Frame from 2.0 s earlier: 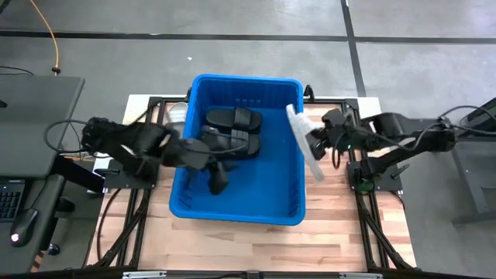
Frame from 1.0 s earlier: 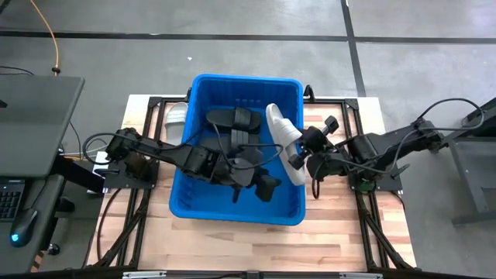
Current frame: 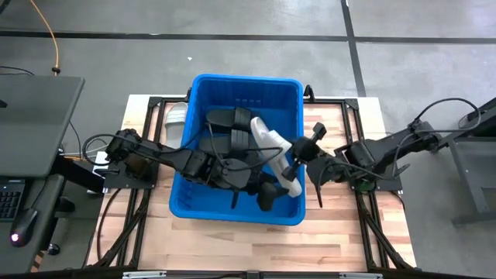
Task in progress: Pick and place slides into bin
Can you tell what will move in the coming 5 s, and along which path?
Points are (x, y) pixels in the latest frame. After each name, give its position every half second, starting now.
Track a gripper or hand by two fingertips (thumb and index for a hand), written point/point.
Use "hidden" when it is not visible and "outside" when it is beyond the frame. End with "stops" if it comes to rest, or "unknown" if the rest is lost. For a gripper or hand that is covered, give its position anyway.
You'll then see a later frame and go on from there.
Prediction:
white slide sandal: (275, 156) (279, 161) (285, 168) (293, 177) (300, 186) (297, 185) (286, 178) (274, 176) (262, 190) stops
robot's left gripper: (280, 178)/(289, 188) (270, 181)/(280, 192) (259, 180)/(268, 192) (268, 173)/(279, 181) (271, 170)/(277, 175) (269, 170)/(270, 171) (270, 156)/(270, 156) (256, 147)/(256, 148) (256, 157)/(256, 158) stops
robot's right gripper: (280, 139)/(280, 139) (286, 141)/(286, 141) (297, 159)/(297, 159) (303, 169)/(303, 169) (304, 175)/(304, 175) (304, 179)/(304, 179) (319, 177)/(320, 171) (342, 156)/(339, 146) (320, 152)/(319, 143) (282, 156)/(282, 150) (275, 160)/(273, 156)

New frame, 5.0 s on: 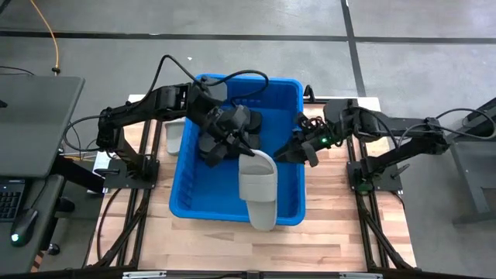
white slide sandal: (259, 189) (262, 183) (264, 187) (276, 169) (294, 140) (304, 123) (312, 121) (315, 121) (297, 120) (291, 125) (293, 122)
robot's left gripper: (254, 155)/(254, 155) (257, 151)/(257, 151) (259, 152)/(259, 153) (263, 142)/(262, 146) (263, 130)/(261, 143) (267, 126)/(267, 140) (263, 174)/(266, 190) (265, 163)/(269, 174) (262, 145)/(267, 154) (261, 150)/(266, 160) (263, 152)/(265, 164)
robot's right gripper: (275, 160)/(273, 156) (270, 161)/(270, 155) (264, 164)/(264, 161) (275, 147)/(275, 147) (305, 119)/(305, 119) (322, 103)/(322, 103) (328, 104)/(328, 103) (332, 103)/(332, 103) (311, 103)/(311, 103) (309, 105)/(309, 105) (314, 106)/(314, 106)

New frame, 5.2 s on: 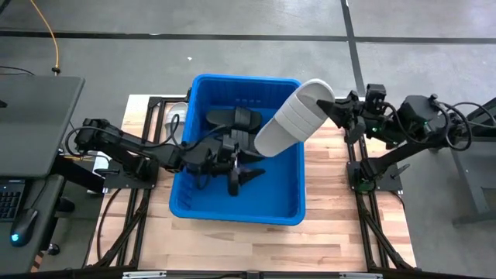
white slide sandal: (295, 118) (290, 128) (285, 138) (273, 149) (260, 162) (252, 171) (249, 178) (246, 184) (244, 185) (241, 185) (240, 184)
robot's left gripper: (264, 158)/(265, 170) (264, 158)/(265, 170) (264, 163)/(264, 165) (250, 168)/(250, 170) (226, 183)/(226, 184) (217, 181)/(217, 182) (213, 178)/(214, 178) (220, 184)/(220, 185) (217, 184)/(218, 185) (212, 182)/(217, 187) (214, 175)/(221, 185)
robot's right gripper: (318, 102)/(318, 102) (307, 113)/(307, 113) (304, 122)/(304, 121) (321, 123)/(321, 118) (333, 120)/(332, 114) (319, 142)/(320, 135) (303, 153)/(305, 145) (302, 158)/(304, 151) (303, 162)/(305, 154) (305, 165)/(306, 157) (305, 165)/(306, 157)

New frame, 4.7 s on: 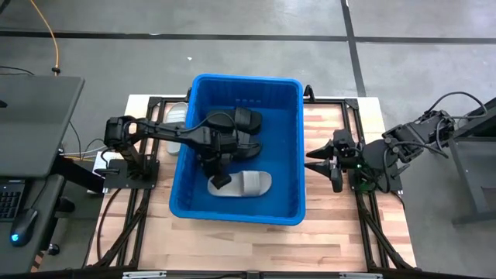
human hand: outside outside outside outside outside outside (157, 260)/(129, 273) (148, 244)/(129, 265) (152, 243)/(129, 265) outside outside
robot's left gripper: (211, 180)/(218, 189) (212, 172)/(219, 183) (212, 157)/(216, 172) (214, 143)/(218, 161) (181, 89)/(191, 107) (162, 58)/(175, 72) (191, 59)/(204, 65) (182, 70)/(194, 70) (175, 67)/(189, 67) (199, 44)/(209, 51) (186, 46)/(195, 59)
robot's right gripper: (305, 165)/(306, 157) (305, 166)/(306, 157) (306, 168)/(307, 159) (306, 166)/(308, 157) (302, 159)/(305, 153) (303, 165)/(305, 157) (321, 126)/(324, 119) (323, 115)/(327, 109) (324, 111)/(328, 105) (326, 106)/(331, 101) (323, 109)/(328, 103)

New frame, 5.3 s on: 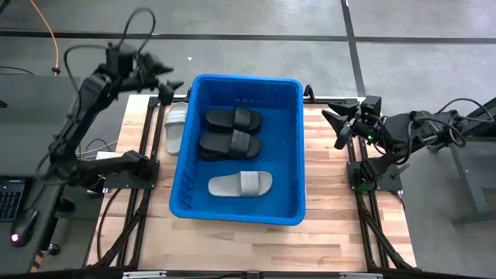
white slide sandal: (240, 184) (240, 184) (240, 184) (240, 184) (240, 184) (240, 184) (240, 184) (242, 184) (248, 187) (255, 189) (264, 193)
blue plastic bin: (241, 150) (241, 150) (241, 150) (241, 150) (241, 150) (241, 150) (241, 150) (243, 150) (251, 153) (260, 156) (270, 160)
black slide sandal: (234, 119) (234, 119) (234, 119) (234, 119) (234, 119) (234, 119) (234, 119) (235, 120) (242, 122) (249, 124) (258, 127)
black slide sandal: (230, 145) (230, 145) (230, 145) (230, 145) (230, 145) (230, 145) (230, 145) (232, 145) (239, 148) (246, 150) (255, 153)
robot's left gripper: (176, 68)/(185, 81) (169, 103)/(179, 111) (161, 108)/(172, 117) (160, 115)/(168, 127) (162, 119)/(169, 131) (168, 116)/(175, 129) (170, 115)/(177, 127) (183, 108)/(192, 117) (181, 105)/(191, 113) (186, 104)/(196, 111) (195, 94)/(203, 102)

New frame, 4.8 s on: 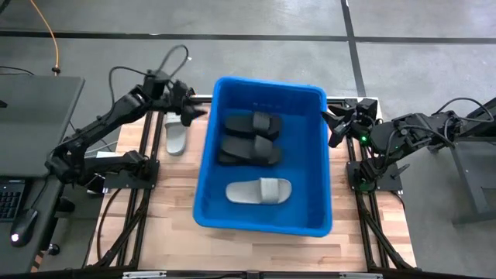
white slide sandal: (259, 191) (270, 196) stops
blue plastic bin: (265, 157) (274, 163) stops
black slide sandal: (253, 125) (263, 129) stops
human hand: outside outside outside (143, 263)/(106, 265) (145, 267)/(114, 265) (147, 270)/(123, 265) (155, 273)/(135, 265) (166, 273)/(144, 266) (174, 269)/(149, 273) outside outside
robot's left gripper: (201, 106)/(206, 114) (187, 85)/(197, 96) (202, 80)/(210, 90) (178, 77)/(186, 84) (181, 85)/(188, 92) (178, 95)/(179, 96) (183, 105)/(186, 111) (184, 107)/(188, 115) (193, 83)/(200, 91) (188, 105)/(195, 115) (181, 120)/(188, 129)
robot's right gripper: (320, 112)/(327, 107) (320, 112)/(327, 108) (320, 113)/(326, 108) (311, 120)/(318, 115) (305, 125)/(312, 119) (304, 124)/(310, 118) (304, 124)/(311, 118) (304, 124)/(310, 118) (303, 127)/(309, 120) (299, 142)/(304, 134) (298, 148)/(303, 140)

